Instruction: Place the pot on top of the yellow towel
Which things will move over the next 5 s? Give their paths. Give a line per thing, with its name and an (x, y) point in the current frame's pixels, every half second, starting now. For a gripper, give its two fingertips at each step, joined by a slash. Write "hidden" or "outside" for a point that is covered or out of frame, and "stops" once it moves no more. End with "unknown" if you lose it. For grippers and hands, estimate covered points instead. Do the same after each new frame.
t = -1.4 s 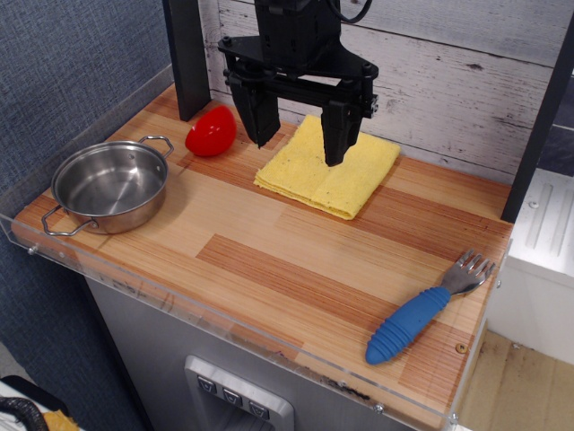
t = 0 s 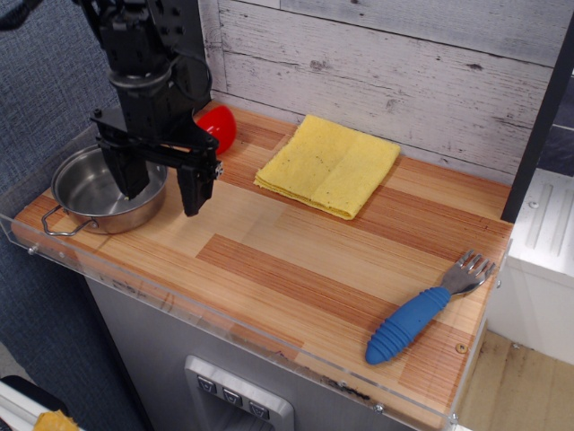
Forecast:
steel pot: (110, 188) (110, 188) (110, 188) (108, 196) (129, 176) (193, 123) (278, 140) (309, 159) (317, 169) (322, 171) (322, 171)
black robot gripper: (134, 196)/(193, 214) (134, 202)/(188, 223) (135, 208)/(183, 232) (141, 212)/(170, 229) (171, 183)/(183, 189) (236, 123)/(249, 128) (315, 142)/(329, 147) (342, 169)/(356, 173) (340, 154)/(366, 159) (296, 94)/(352, 91) (251, 55)/(324, 57)

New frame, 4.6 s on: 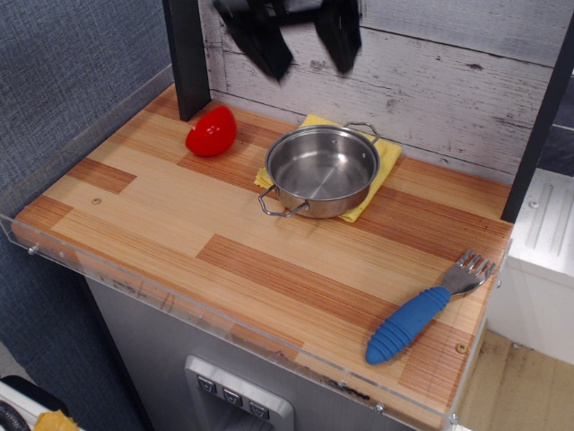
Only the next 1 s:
black robot gripper: (282, 78)/(345, 72) (251, 66)/(323, 72) (242, 103)/(313, 124)

